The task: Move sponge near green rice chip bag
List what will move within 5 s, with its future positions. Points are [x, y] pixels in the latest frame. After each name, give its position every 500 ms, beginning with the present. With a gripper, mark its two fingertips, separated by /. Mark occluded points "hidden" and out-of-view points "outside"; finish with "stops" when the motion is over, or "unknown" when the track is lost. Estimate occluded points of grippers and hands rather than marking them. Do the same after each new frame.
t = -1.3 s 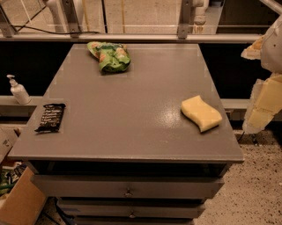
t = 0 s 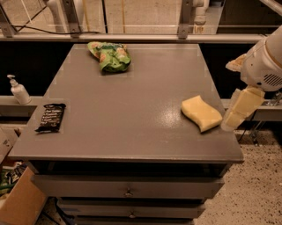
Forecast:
yellow sponge: [201, 113] [201, 113] [201, 113] [201, 111] [201, 101] [199, 99] [192, 98] [176, 89] [171, 80] [170, 71] [170, 63]
robot gripper with yellow fingers: [226, 128]/[227, 66] [214, 126]/[218, 71] [207, 124]/[213, 76] [202, 123]/[209, 82] [200, 115]/[204, 88] [198, 108]/[200, 89] [193, 96]/[192, 87] [176, 85]/[175, 77] [171, 75]/[170, 68] [172, 67]/[170, 60] [172, 58]/[171, 52]

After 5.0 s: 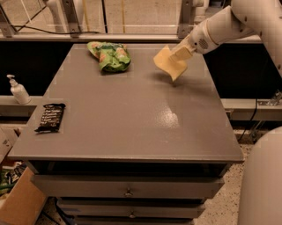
yellow sponge: [170, 63] [162, 63] [154, 63] [146, 64] [141, 66] [139, 67] [136, 70] [134, 75] stops
robot gripper with yellow fingers: [172, 58]/[171, 52] [163, 59]/[163, 53] [155, 59]/[154, 53] [147, 60]/[147, 54] [141, 62]/[142, 56] [139, 63]/[140, 57] [140, 65]/[147, 53] [143, 68]/[158, 46] [149, 65]/[167, 40] [167, 65]/[186, 39] [185, 65]/[204, 39]

